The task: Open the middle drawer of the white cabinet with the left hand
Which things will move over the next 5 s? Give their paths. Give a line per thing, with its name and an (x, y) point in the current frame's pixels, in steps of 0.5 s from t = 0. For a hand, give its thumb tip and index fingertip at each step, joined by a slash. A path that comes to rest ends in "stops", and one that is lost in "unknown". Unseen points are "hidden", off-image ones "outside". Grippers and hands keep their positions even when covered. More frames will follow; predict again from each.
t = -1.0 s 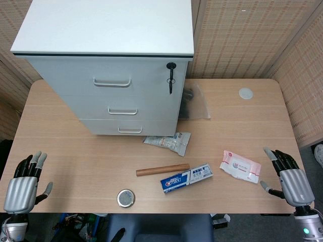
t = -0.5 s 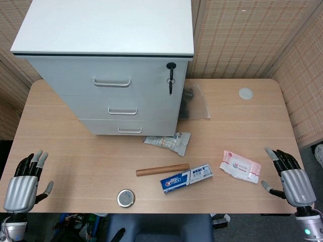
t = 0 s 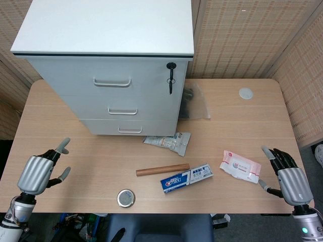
white middle drawer: (123, 108) (123, 108) (123, 108) (123, 108) (123, 108) (122, 111) (122, 115) (121, 118) (121, 119) (120, 121) (120, 124)
left robot hand: (69, 168)/(69, 139) (92, 147)/(100, 131) (106, 138)/(116, 118) (114, 132)/(123, 113) (115, 131)/(124, 112) (114, 135)/(124, 115) (111, 143)/(123, 123) (107, 148)/(120, 130) (104, 152)/(116, 132) (102, 155)/(115, 136) (100, 162)/(114, 143)

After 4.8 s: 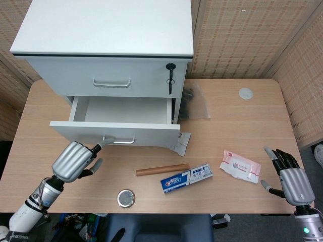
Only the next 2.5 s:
white middle drawer: (120, 123) (120, 126) (119, 129) stops
left robot hand: (101, 159)/(115, 140) (99, 166)/(112, 147) (95, 171)/(108, 153) (84, 174)/(95, 154) (57, 175)/(59, 168) (43, 182)/(44, 178)

